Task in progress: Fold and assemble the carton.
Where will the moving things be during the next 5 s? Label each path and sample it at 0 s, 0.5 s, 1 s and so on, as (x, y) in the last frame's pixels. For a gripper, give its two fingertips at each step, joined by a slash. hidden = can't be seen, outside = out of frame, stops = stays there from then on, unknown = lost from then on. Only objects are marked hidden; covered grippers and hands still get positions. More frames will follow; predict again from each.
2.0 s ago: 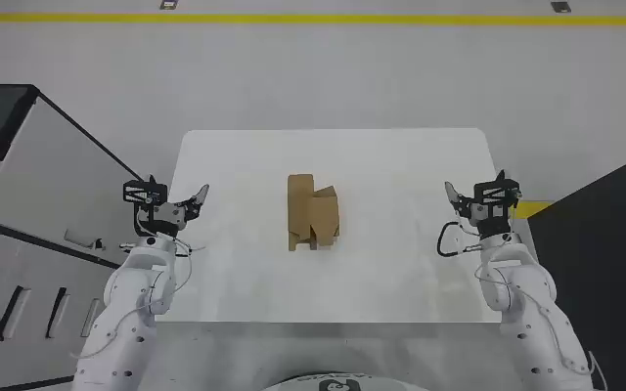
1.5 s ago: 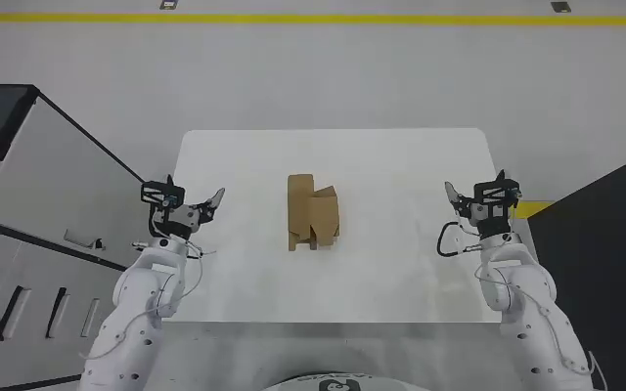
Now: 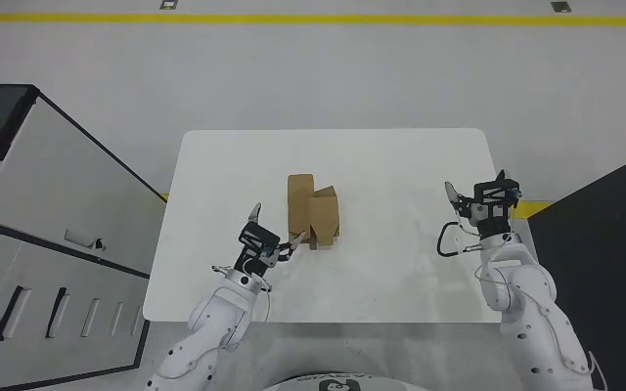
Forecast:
robot's left gripper: (258, 204)/(310, 236) (289, 209)/(319, 249) (289, 214)/(314, 252) (295, 216)/(317, 255) (300, 218)/(316, 243) (300, 224)/(313, 242) (300, 223)/(310, 237) (303, 221)/(303, 222) (303, 209)/(303, 209) (308, 207)/(309, 208) (314, 214)/(314, 215)
robot's right gripper: (440, 184)/(504, 174) (440, 184)/(504, 174) (440, 184)/(504, 174) (440, 184)/(504, 174) (440, 184)/(504, 174) (440, 184)/(504, 174) (440, 184)/(504, 174) (440, 184)/(504, 174) (440, 184)/(504, 174) (434, 189)/(495, 171) (419, 227)/(458, 178)

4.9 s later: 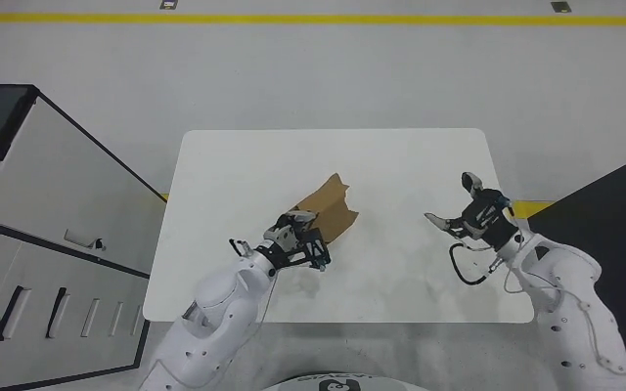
brown cardboard carton: (319, 216) (326, 218) (335, 229) (338, 231) (341, 233) (344, 235) (349, 239) (354, 242) (360, 244) (366, 245) (374, 234)
robot's left gripper: (311, 213)/(311, 213) (317, 213)/(317, 214) (323, 220)/(323, 220) (326, 219)/(326, 220) (330, 225)/(330, 226) (332, 225)/(333, 226) (336, 229)/(336, 229) (340, 232)/(341, 232) (341, 233)/(341, 233) (341, 223)/(343, 241) (316, 185)/(335, 246)
robot's right gripper: (422, 218)/(466, 174) (415, 237)/(448, 188) (411, 247)/(417, 202) (407, 251)/(401, 212) (405, 240)/(390, 219) (397, 247)/(382, 230) (389, 255)/(376, 237) (380, 252)/(373, 241) (375, 251)/(373, 249) (373, 249)/(373, 249) (381, 240)/(381, 240)

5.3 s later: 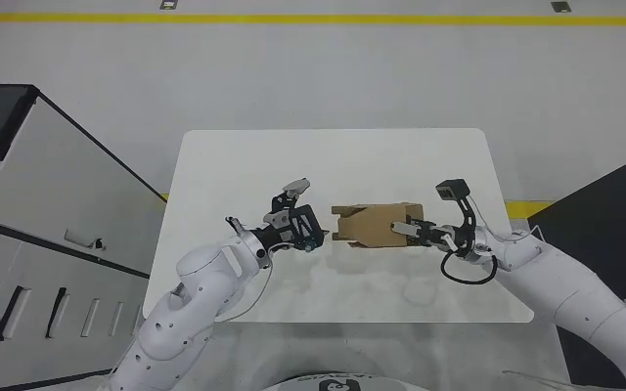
brown cardboard carton: (379, 225) (379, 226) (379, 219) (383, 214) (384, 213) (380, 214) (377, 217) (375, 220) (370, 222) stops
robot's left gripper: (303, 178)/(328, 236) (302, 178)/(328, 236) (302, 176)/(330, 235) (302, 180)/(333, 241) (306, 186)/(335, 250) (312, 191)/(333, 238) (336, 222)/(336, 222) (337, 222)/(337, 222) (345, 222)/(345, 223) (355, 225)/(355, 226) (363, 228)/(363, 228)
robot's right gripper: (390, 227)/(389, 226) (389, 227)/(389, 227) (389, 225)/(389, 225) (402, 209)/(402, 210) (401, 210)/(401, 210) (402, 209)/(402, 209) (389, 215)/(389, 215) (385, 216)/(385, 216) (379, 219)/(378, 219) (374, 220)/(374, 221) (371, 223)/(371, 223)

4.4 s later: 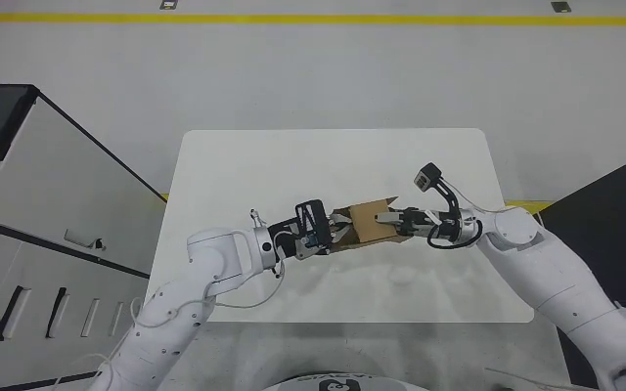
brown cardboard carton: (366, 224) (369, 222) (373, 219) (377, 212) (377, 206) (376, 207) (375, 206) stops
robot's left gripper: (353, 225)/(354, 226) (362, 228)/(362, 229) (348, 216)/(349, 216) (349, 224)/(350, 225) (353, 230)/(353, 231) (339, 212)/(339, 213) (357, 224)/(357, 224) (360, 225)/(360, 225) (362, 226)/(362, 226) (368, 229)/(368, 230) (360, 220)/(360, 221)
robot's right gripper: (374, 220)/(374, 220) (371, 223)/(371, 224) (385, 215)/(385, 215) (391, 210)/(390, 210) (389, 200)/(388, 200) (387, 201)/(387, 201) (383, 202)/(383, 202) (380, 195)/(380, 195) stops

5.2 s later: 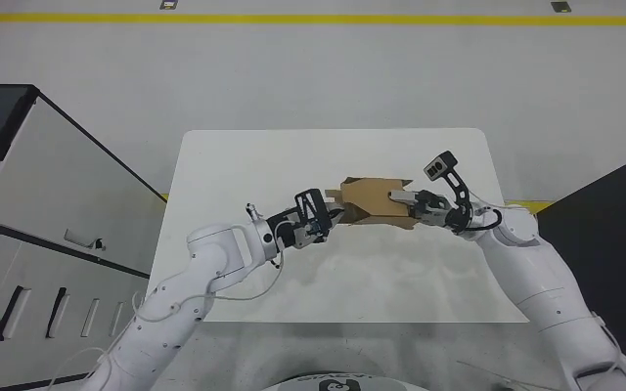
brown cardboard carton: (374, 201) (374, 215) (373, 226) (372, 230) (369, 234) (366, 242) (366, 247) (366, 250) (365, 252) (371, 247) (381, 235)
robot's left gripper: (346, 212)/(346, 212) (344, 210)/(344, 211) (347, 211)/(347, 212) (343, 209)/(343, 209) (345, 210)/(345, 210) (345, 210)/(345, 210) (350, 215)/(351, 216) (352, 214)/(352, 215) (351, 214)/(351, 215) (333, 194)/(333, 194) (326, 200)/(326, 201)
robot's right gripper: (386, 198)/(386, 198) (386, 212)/(386, 212) (385, 225)/(385, 226) (386, 230)/(386, 230) (382, 239)/(382, 239) (377, 249)/(377, 249) (373, 256)/(373, 256) (372, 259)/(372, 259) (371, 262)/(371, 262) (376, 254)/(376, 254) (392, 243)/(392, 243)

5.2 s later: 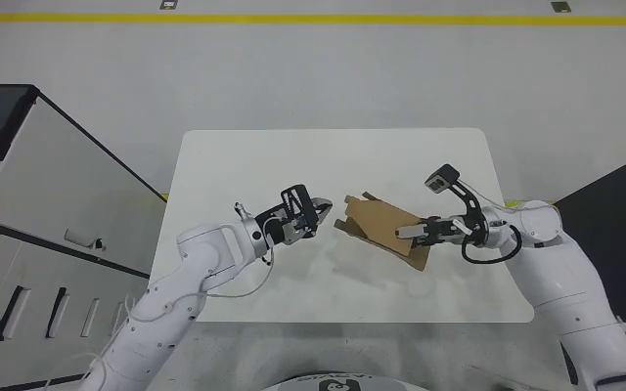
brown cardboard carton: (384, 229) (383, 224) (381, 217) (378, 208) (372, 203) (375, 207) (384, 214) (388, 213) (385, 215) (381, 217) (378, 218)
robot's left gripper: (334, 207)/(334, 207) (348, 219)/(348, 220) (347, 220)/(347, 221) (347, 222)/(347, 223) (345, 222)/(345, 222) (331, 210)/(332, 211) (324, 212)/(324, 212) (346, 220)/(346, 221) (351, 223)/(352, 223) (355, 225)/(355, 225) (360, 227)/(360, 228)
robot's right gripper: (394, 236)/(394, 236) (393, 229)/(393, 229) (390, 220)/(389, 220) (385, 210)/(384, 211) (377, 205)/(377, 205) (386, 208)/(385, 209) (398, 214)/(398, 214) (405, 212)/(404, 213) (399, 215)/(399, 216) (391, 219)/(391, 219) (387, 219)/(386, 219)

